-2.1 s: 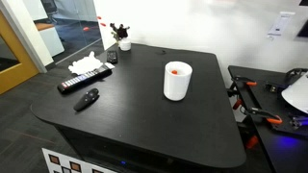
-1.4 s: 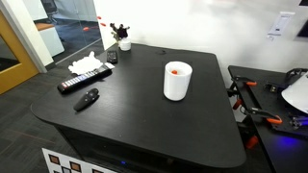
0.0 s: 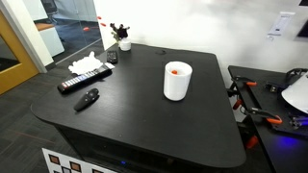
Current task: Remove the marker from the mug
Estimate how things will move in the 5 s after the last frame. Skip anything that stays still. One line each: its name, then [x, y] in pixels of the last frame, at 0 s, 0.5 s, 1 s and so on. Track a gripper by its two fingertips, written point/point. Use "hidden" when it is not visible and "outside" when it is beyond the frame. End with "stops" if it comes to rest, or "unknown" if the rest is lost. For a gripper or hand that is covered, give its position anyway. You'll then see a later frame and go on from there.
gripper: outside [174, 0]/[198, 5] [167, 17]/[195, 22] [167, 21]/[195, 25] [165, 19]/[194, 24] [164, 24]/[193, 29] [171, 37]/[194, 40] [176, 46]/[196, 49] [180, 54]/[199, 57] [181, 58]/[200, 61] [180, 61]/[196, 64]

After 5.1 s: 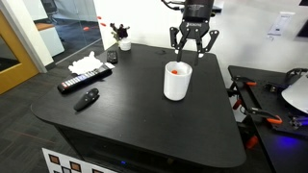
red and white marker: [175, 83] [175, 83] [175, 83] [175, 83] [175, 83] [174, 84] [174, 84] [173, 83] [171, 77] [174, 50] [177, 24]
gripper: [179, 61]/[195, 64] [174, 63]/[187, 67] [174, 67]/[186, 70] [174, 69]/[183, 71] [174, 70]/[181, 72] [171, 72]/[178, 74] [171, 73]/[176, 74] [170, 72]/[175, 73] [169, 65]/[174, 67] [174, 42]/[180, 44] [180, 5]/[186, 7]

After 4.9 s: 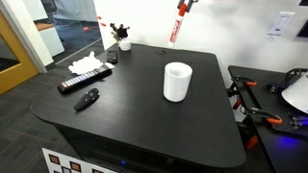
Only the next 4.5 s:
red and white marker: [177, 25] [172, 16] [161, 16] [158, 35] [154, 49] [151, 59] [149, 61] [150, 66] [153, 71] [155, 72]
gripper: [180, 8]/[186, 11] outside [159, 4]/[164, 6] [154, 25]/[158, 27] [151, 44]/[154, 45] [146, 53]/[149, 54] [143, 56]/[146, 57] [142, 60]/[148, 63] [136, 54]/[149, 61] [134, 32]/[149, 39]

